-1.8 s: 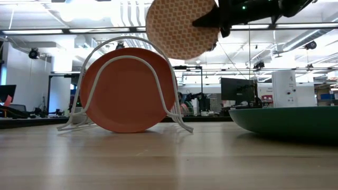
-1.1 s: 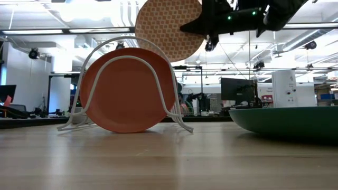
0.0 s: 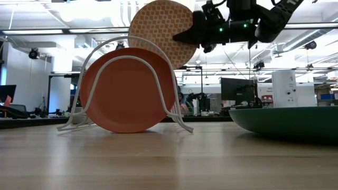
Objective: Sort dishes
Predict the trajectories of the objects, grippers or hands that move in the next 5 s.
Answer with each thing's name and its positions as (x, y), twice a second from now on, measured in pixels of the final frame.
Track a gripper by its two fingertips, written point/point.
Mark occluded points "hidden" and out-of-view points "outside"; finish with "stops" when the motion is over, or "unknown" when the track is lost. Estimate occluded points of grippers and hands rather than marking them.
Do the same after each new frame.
orange patterned plate: (163, 35) (160, 49) (160, 58) (160, 61) (161, 65) (158, 75) (155, 83) (151, 86) (148, 88) (147, 88) (145, 89)
robot's right gripper: (175, 37)/(175, 37) (171, 51)/(172, 51) (170, 58)/(171, 58) (169, 62)/(170, 62) (170, 65)/(170, 65) (170, 73)/(170, 73) (164, 82)/(164, 82) (161, 84)/(161, 84) (157, 85)/(158, 85) stops

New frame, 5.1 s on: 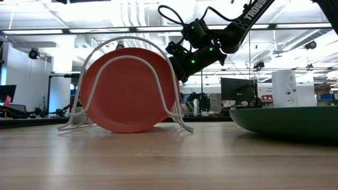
red plate: (128, 90) (128, 90) (127, 90) (126, 90) (122, 90) stops
white wire dish rack: (126, 85) (125, 85) (125, 85) (123, 85) (117, 85) stops
robot's right gripper: (155, 85)/(155, 85) (151, 85)/(151, 85) (151, 87)/(152, 87) (151, 87)/(153, 87) (153, 91)/(156, 92) (157, 92)/(160, 93) (167, 93)/(171, 94) (184, 88)/(186, 89) (184, 87)/(184, 87) (179, 88)/(179, 88) (174, 85)/(174, 85)

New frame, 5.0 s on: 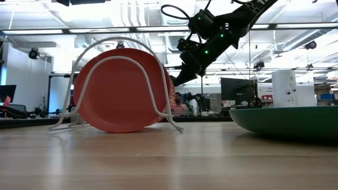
robot's left gripper: outside/(106, 1) (104, 1)/(106, 2) (104, 1)/(106, 2) (104, 1)/(106, 3) (104, 2)/(106, 4) (104, 2)/(106, 4) outside outside outside outside (234, 24)/(242, 28)
robot's right gripper: (174, 85)/(174, 85) (171, 82)/(171, 82) (169, 78)/(169, 78) (172, 81)/(172, 81) (169, 82)/(169, 82) (166, 77)/(166, 77) (210, 80)/(210, 80) (245, 63)/(245, 63) (273, 75)/(273, 75) (292, 97)/(289, 97) (303, 104)/(295, 103)

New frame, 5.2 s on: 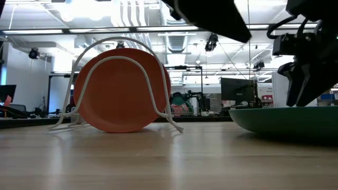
large green plate: (323, 123) (323, 123) (323, 123) (321, 123) (320, 123) (315, 124) (315, 124) (314, 124) (311, 125) stops
robot's left gripper: (237, 32)/(247, 35) (255, 59)/(268, 63) (274, 82)/(290, 86) (266, 103)/(281, 108) (264, 86)/(277, 90) (271, 99)/(284, 104) (265, 116)/(278, 122) (251, 118)/(263, 126) (252, 116)/(264, 123) (257, 103)/(270, 109) (268, 85)/(282, 89)
robot's right gripper: (299, 105)/(290, 104) (296, 108)/(288, 107) (297, 113)/(290, 111) (307, 121)/(301, 123) (308, 121)/(305, 124) (296, 120)/(296, 122) (295, 119)/(295, 121) (293, 121)/(293, 127) (290, 122)/(290, 122) (285, 109)/(285, 109) (287, 108)/(287, 108)

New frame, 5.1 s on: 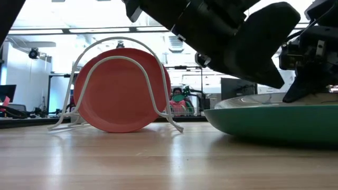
blue and white floral plate: (295, 112) (296, 109) (298, 103) (298, 92) (297, 79) (296, 66) (290, 54) (279, 36) (266, 28) (262, 19) (262, 8)
robot's left gripper: (268, 80)/(282, 83) (271, 55)/(285, 55) (268, 40)/(281, 38) (247, 25)/(260, 24) (234, 25)/(248, 22) outside outside outside outside (201, 9)/outside (207, 16)/outside
robot's right gripper: (286, 106)/(286, 106) (286, 98)/(286, 98) (286, 92)/(286, 92) (281, 72)/(281, 72) (278, 56)/(278, 56) (278, 44)/(278, 44) (279, 30)/(279, 30) (282, 10)/(282, 10) outside outside outside

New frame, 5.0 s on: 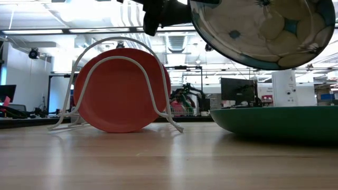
blue and white floral plate: (262, 8) (264, 6) (265, 3) (266, 1) (267, 0) (266, 0) (267, 0) (257, 1) (235, 20) (215, 26) (203, 35)
robot's left gripper: (207, 16)/outside (211, 10)/(212, 8) (213, 8)/(213, 8) outside outside outside outside outside outside (128, 11)/(136, 10) (117, 8)/(125, 6)
robot's right gripper: outside outside outside outside outside outside outside outside (246, 13)/(247, 15) (225, 20)/(225, 21) (212, 34)/(212, 34)

